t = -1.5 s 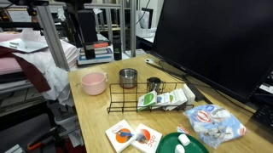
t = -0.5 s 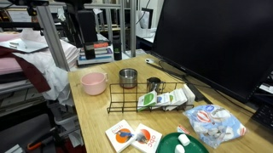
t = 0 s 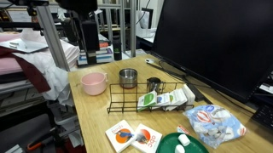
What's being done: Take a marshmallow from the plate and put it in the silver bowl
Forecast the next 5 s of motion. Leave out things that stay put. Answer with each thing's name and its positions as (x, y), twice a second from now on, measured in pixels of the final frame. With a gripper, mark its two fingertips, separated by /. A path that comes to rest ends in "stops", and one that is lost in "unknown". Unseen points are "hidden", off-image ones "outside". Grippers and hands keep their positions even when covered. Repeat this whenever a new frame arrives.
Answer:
black robot gripper: (92, 63)/(87, 54) (100, 70)/(96, 60) (107, 77)/(105, 66) (122, 90)/(120, 77) (137, 104)/(137, 88) (141, 108)/(142, 92) (153, 126)/(156, 108) (161, 141)/(167, 122) (161, 146)/(170, 128) outside outside

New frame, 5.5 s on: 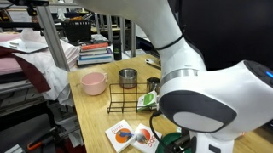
black robot gripper: outside outside outside outside outside outside outside (150, 103)/(150, 98) (142, 90)/(142, 86) (130, 70)/(129, 67) (123, 61)/(122, 59)

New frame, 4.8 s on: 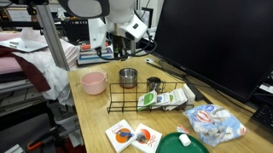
white marshmallow: hidden hidden hidden hidden (123, 62) (126, 63) (128, 67) (129, 71) hidden hidden hidden
black robot gripper: (124, 60)/(122, 58) (122, 63)/(121, 61) (122, 65)/(120, 63) (122, 67)/(120, 65) (125, 66)/(122, 63) (129, 67)/(126, 64) (130, 70)/(127, 68) (131, 74)/(127, 72) (133, 74)/(128, 70) (136, 74)/(128, 69) (136, 71)/(128, 63)

